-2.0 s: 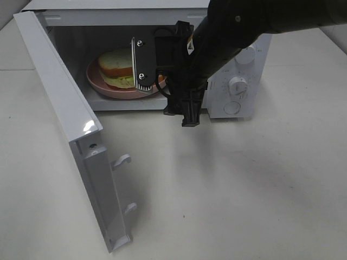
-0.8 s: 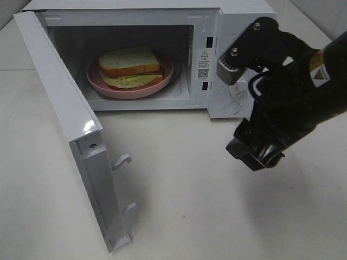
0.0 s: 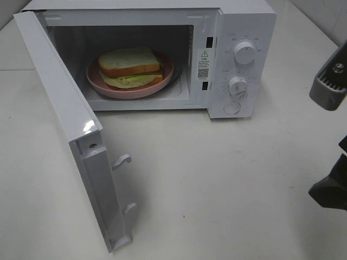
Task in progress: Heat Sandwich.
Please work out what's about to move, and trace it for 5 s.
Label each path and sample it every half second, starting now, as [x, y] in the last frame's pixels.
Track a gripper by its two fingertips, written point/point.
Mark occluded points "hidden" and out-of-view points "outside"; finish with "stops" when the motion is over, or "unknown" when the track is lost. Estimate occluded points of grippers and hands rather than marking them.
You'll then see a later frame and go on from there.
right gripper: [311, 193]/[345, 169] [321, 229]/[346, 215] outside outside outside outside outside outside outside outside outside

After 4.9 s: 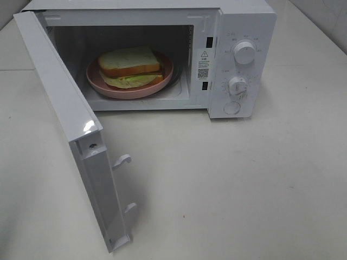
white microwave door: [73, 122] [73, 122] [73, 122] [73, 122] [73, 122] [82, 119] [97, 105] [113, 89] [123, 75] [123, 69] [122, 67]
left gripper: outside outside outside outside [24, 93]/[27, 97] [43, 91]/[46, 95] [74, 83]/[77, 87] [107, 74]/[110, 77] [138, 63]/[140, 66] [164, 54]/[168, 56] [182, 52]/[185, 54]

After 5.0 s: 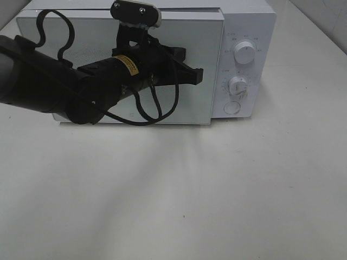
left gripper: [182, 52]/[185, 54] [192, 50]/[196, 53] [197, 50]/[200, 52] [194, 54]/[197, 56] [167, 57]/[170, 59] [128, 71]/[133, 73] [89, 88]/[95, 90] [49, 104]/[57, 107] outside outside outside

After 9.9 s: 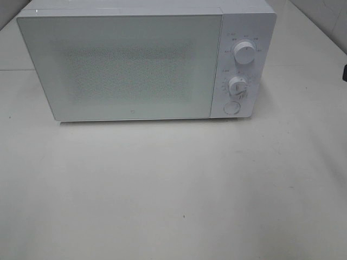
right gripper: outside outside [274, 74]/[285, 71] [261, 87]/[285, 90] [258, 94]/[287, 97] [244, 98]/[274, 100] [224, 94]/[257, 94] [224, 85]/[254, 86] [222, 84]/[252, 86] [228, 85]/[246, 86] [228, 85]/[246, 86]

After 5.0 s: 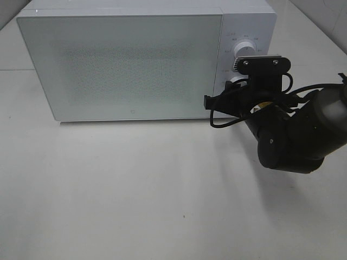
right gripper: [228, 85]/[246, 86] [229, 82]/[246, 88] [232, 79]/[244, 92] [235, 77]/[241, 94] [239, 76]/[237, 95] [240, 76]/[236, 95] [240, 76]/[236, 95] [245, 73]/[237, 100] [247, 76]/[239, 109] [256, 79]/[251, 114] [251, 100]/[267, 131]

